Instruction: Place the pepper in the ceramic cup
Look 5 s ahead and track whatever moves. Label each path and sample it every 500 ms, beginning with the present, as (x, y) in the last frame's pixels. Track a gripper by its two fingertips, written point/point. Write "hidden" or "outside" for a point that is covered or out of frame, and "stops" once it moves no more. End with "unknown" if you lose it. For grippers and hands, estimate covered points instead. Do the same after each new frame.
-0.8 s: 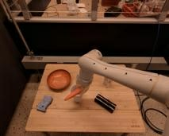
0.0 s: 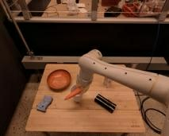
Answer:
robot's right gripper: (83, 93)/(79, 88) (82, 93)/(79, 88) (82, 93)/(79, 88) (83, 94)/(78, 88) (83, 94)/(78, 87) (83, 94)/(78, 87) (83, 93)/(78, 86) (83, 93)/(78, 86) (83, 93)/(78, 85) (84, 94)/(78, 84) (84, 93)/(78, 83)

